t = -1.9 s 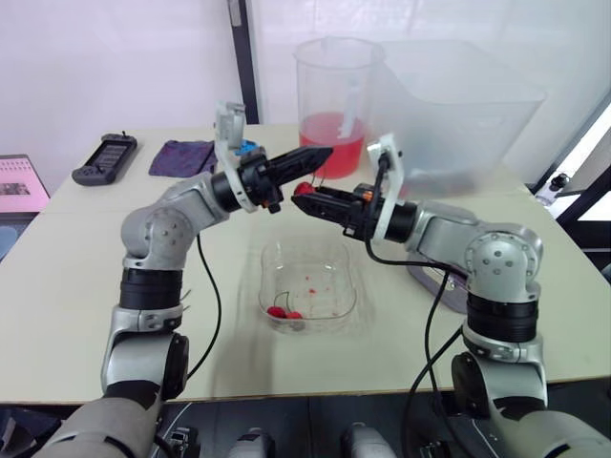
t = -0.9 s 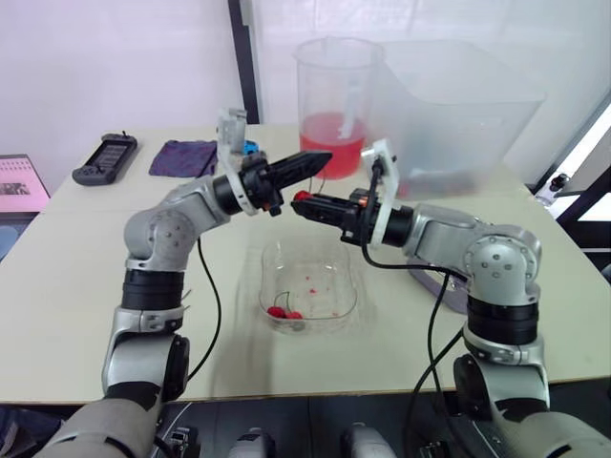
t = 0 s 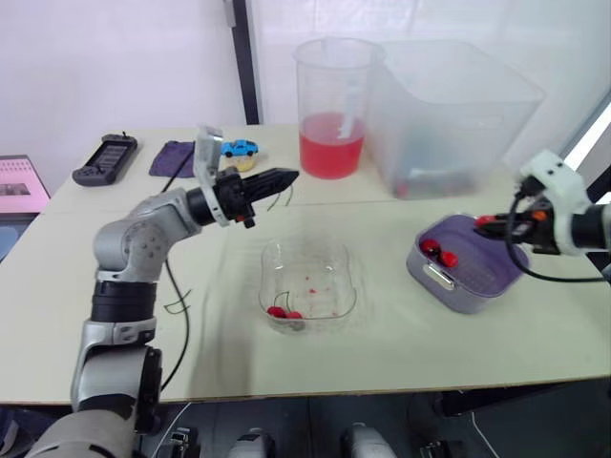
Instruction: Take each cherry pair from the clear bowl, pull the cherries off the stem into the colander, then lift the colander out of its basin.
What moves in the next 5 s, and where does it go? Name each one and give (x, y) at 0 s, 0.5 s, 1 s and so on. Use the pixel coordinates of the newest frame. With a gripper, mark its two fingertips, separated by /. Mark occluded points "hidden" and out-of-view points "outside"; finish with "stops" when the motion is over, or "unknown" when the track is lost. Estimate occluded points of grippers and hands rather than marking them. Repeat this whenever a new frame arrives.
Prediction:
red cherry: (485, 224) (491, 271) (493, 274) (494, 277) (491, 277) (475, 272) hidden hidden hidden hidden hidden
green forked cherry stem: (282, 195) (268, 207) (229, 247) (201, 302) (205, 296) (194, 301) stops
red cherry: (294, 320) (297, 320) (299, 320) (300, 320) (300, 320) (291, 321) (293, 320) (295, 314) (297, 285) (303, 251) (317, 206)
red cherry: (276, 314) (279, 313) (282, 313) (283, 313) (283, 313) (272, 316) (274, 315) (275, 310) (277, 285) (282, 255) (297, 213)
green forked cherry stem: (284, 300) (287, 299) (288, 299) (289, 299) (289, 299) (280, 301) (281, 301) (282, 295) (281, 268) (284, 235) (296, 195)
left gripper: (299, 174)/(296, 171) (285, 187)/(282, 184) (246, 229)/(243, 226) (204, 288)/(201, 286) (175, 251)/(150, 251) (192, 289)/(180, 249) (205, 284)/(188, 245) (215, 278)/(195, 241) (214, 268)/(194, 233) (218, 249)/(199, 217) (268, 206)/(250, 181)
right gripper: (474, 230)/(482, 220) (470, 260)/(476, 255) (394, 251)/(393, 222) (358, 251)/(355, 209) (358, 259)/(358, 221) (309, 230)/(322, 210) (298, 280)/(309, 266) (289, 315)/(299, 306) (293, 290)/(300, 278) (300, 259)/(305, 245) (316, 214)/(318, 197)

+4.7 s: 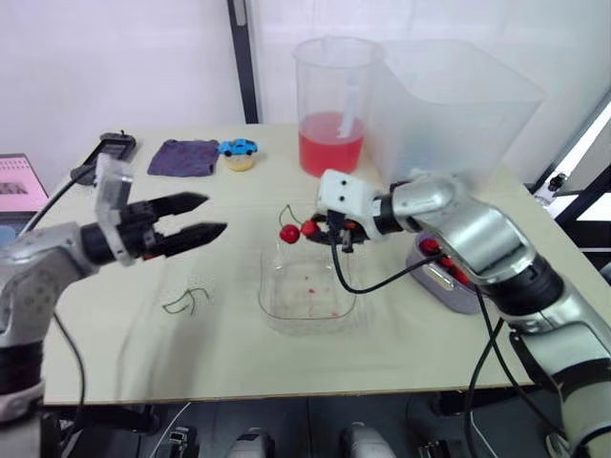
red cherry: (310, 229) (322, 190) (322, 185) (319, 191) (308, 196) (310, 201) (315, 205) (322, 209) (369, 224) (426, 242) (462, 253)
red cherry: (289, 234) (303, 199) (302, 194) (299, 200) (288, 204) (289, 208) (293, 211) (297, 215) (299, 212) (301, 208) (306, 204)
green forked cherry stem: (289, 214) (300, 183) (300, 177) (297, 184) (287, 187) (289, 191) (294, 195) (298, 199) (300, 197) (302, 194) (307, 190)
left gripper: (227, 225)/(209, 198) (295, 194)/(277, 171) (316, 184)/(304, 169) (316, 175)/(311, 170) (304, 177)/(301, 174) (305, 180)/(302, 177) (311, 184)/(308, 181) (315, 187)/(312, 184) (314, 184)/(311, 180) (314, 179)/(311, 176) (319, 174)/(317, 171)
right gripper: (307, 238)/(312, 221) (322, 198)/(322, 180) (321, 195)/(322, 174) (319, 200)/(320, 180) (314, 207)/(331, 164) (312, 211)/(328, 171) (310, 214)/(323, 186) (310, 218)/(320, 199) (361, 225)/(374, 202) (424, 234)/(439, 204) (427, 232)/(443, 201)

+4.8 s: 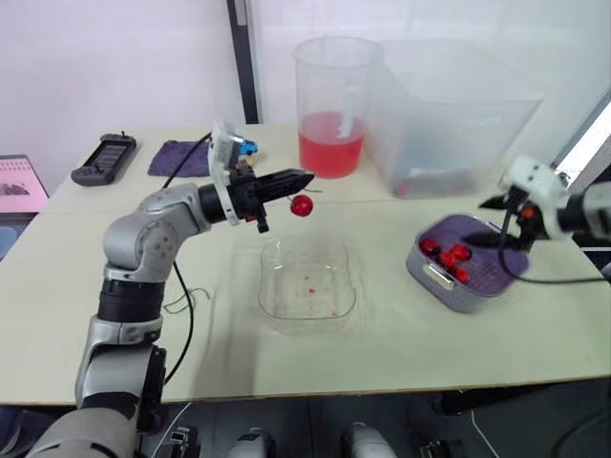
red cherry: (460, 275) (464, 276) (467, 277) (469, 277) (470, 279) (460, 275) (459, 275) (472, 279) stops
red cherry: (302, 205) (313, 201) (323, 199) (339, 203) (416, 222) (487, 249) (487, 255) (501, 261) stops
green forked cherry stem: (303, 192) (314, 188) (323, 185) (324, 187) (322, 189) (302, 198) (253, 223) (197, 296) stops
purple colander: (467, 260) (471, 263) (474, 264) (474, 265) (475, 265) (467, 261) (465, 261) (478, 267) stops
dark red cherry: (430, 247) (433, 249) (436, 250) (437, 250) (438, 250) (429, 247) (428, 247) (441, 252) stops
red cherry: (448, 260) (451, 261) (454, 261) (455, 262) (456, 263) (448, 259) (446, 259) (459, 264) stops
left gripper: (314, 176)/(311, 173) (327, 172)/(324, 170) (338, 170)/(335, 168) (337, 172)/(334, 169) (331, 172)/(328, 169) (310, 183)/(308, 181) (259, 209)/(257, 206) (198, 273)/(190, 272) (178, 254)/(152, 250) (234, 244)/(221, 223) (291, 235)/(290, 197)
right gripper: (461, 239)/(478, 205) (375, 223)/(390, 196) (307, 210)/(320, 189) (324, 213)/(337, 195) (402, 230)/(414, 215) (460, 244)/(473, 221) (394, 194)/(403, 156) (344, 210)/(340, 173) (364, 226)/(365, 192) (452, 276)/(468, 248) (540, 327)/(570, 304)

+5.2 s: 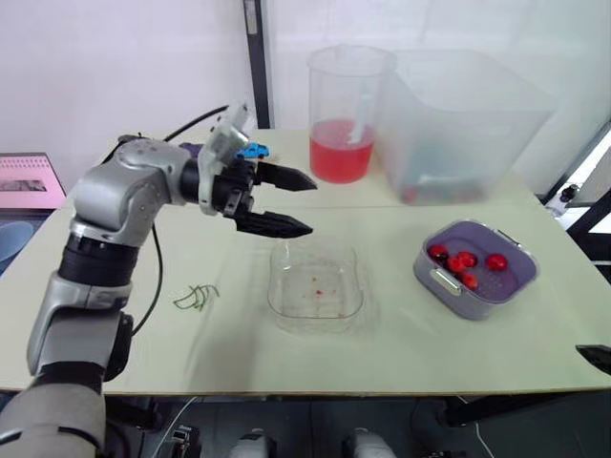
red cherry: (467, 260) (467, 260) (466, 258) (465, 257) (468, 253) (483, 232) (497, 229) (499, 233) (496, 236) hidden (417, 194)
purple colander: (475, 267) (476, 267) (475, 266) (475, 264) (478, 256) (487, 235) (500, 231) (503, 235) (499, 238) (463, 218) (402, 190)
dark red cherry: (437, 253) (438, 253) (436, 252) (437, 250) (443, 244) (455, 223) hidden hidden hidden (433, 211) (371, 196)
red cherry: (455, 264) (456, 264) (455, 262) (455, 262) (458, 255) (471, 235) hidden hidden hidden hidden (405, 197)
left gripper: (313, 231)/(318, 187) (304, 246)/(298, 206) (299, 253)/(285, 215) (297, 254)/(283, 216) (304, 255)/(290, 216) (312, 253)/(298, 215) (314, 255)/(301, 216) (314, 256)/(302, 217) (311, 255)/(300, 218) (293, 253)/(277, 219) (262, 260)/(242, 229)
right gripper: (576, 347)/(609, 326) (478, 310)/(501, 285) (424, 287)/(435, 259) (439, 280)/(447, 271) (444, 274)/(451, 267) (457, 254)/(464, 247) (471, 247)/(478, 241) (474, 247)/(481, 242) (471, 253)/(478, 247) (442, 242)/(449, 231) (389, 223)/(396, 207)

